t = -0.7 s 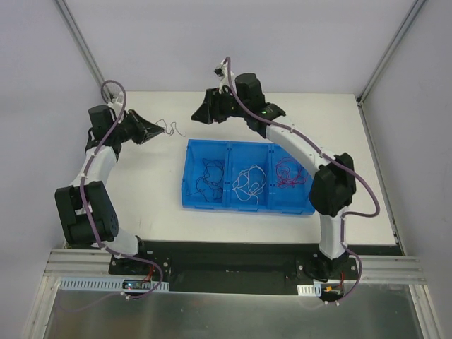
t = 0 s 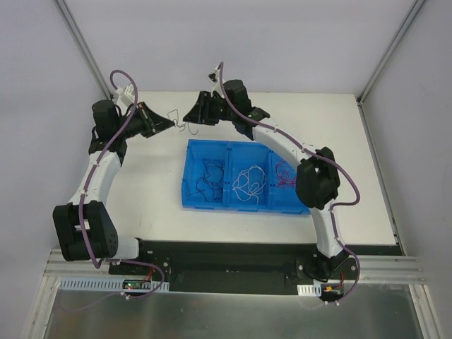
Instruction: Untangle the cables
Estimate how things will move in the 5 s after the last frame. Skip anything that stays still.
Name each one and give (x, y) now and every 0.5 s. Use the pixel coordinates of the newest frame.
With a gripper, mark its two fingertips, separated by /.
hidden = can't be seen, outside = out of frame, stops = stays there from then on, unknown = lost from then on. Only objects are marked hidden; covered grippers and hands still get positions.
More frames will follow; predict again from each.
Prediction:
thin black cable: (182, 124) (187, 118) (192, 112) (189, 114) (178, 132) (185, 152) (202, 169) (210, 185) (212, 193) (212, 194) (212, 189)
robot's left gripper: (174, 121)/(174, 121) (173, 121)/(174, 120) (159, 117)/(160, 117) (159, 118)/(160, 118) (154, 131)/(154, 131) (171, 142)/(171, 142) (195, 155)/(195, 155) (203, 171)/(210, 171) (192, 160)/(207, 162) (203, 213)/(219, 218) (207, 218)/(223, 220)
robot's right gripper: (184, 120)/(190, 120) (191, 121)/(191, 121) (225, 111)/(225, 111) (232, 111)/(232, 111) (219, 111)/(231, 109) (244, 111)/(264, 97) (261, 105)/(282, 97) (270, 102)/(292, 97) (265, 105)/(285, 101) (260, 104)/(279, 101) (270, 101)/(292, 96)

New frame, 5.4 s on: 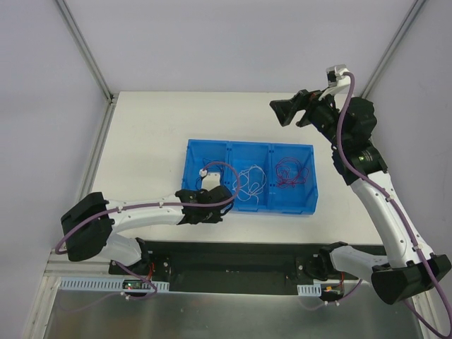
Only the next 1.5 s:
robot's left gripper: (214, 216)/(216, 216) (210, 193)/(211, 193) (195, 172)/(214, 173) (193, 171)/(215, 175)
robot's right gripper: (272, 101)/(294, 96) (273, 102)/(296, 96) (273, 106)/(296, 100) (289, 153)/(314, 149)

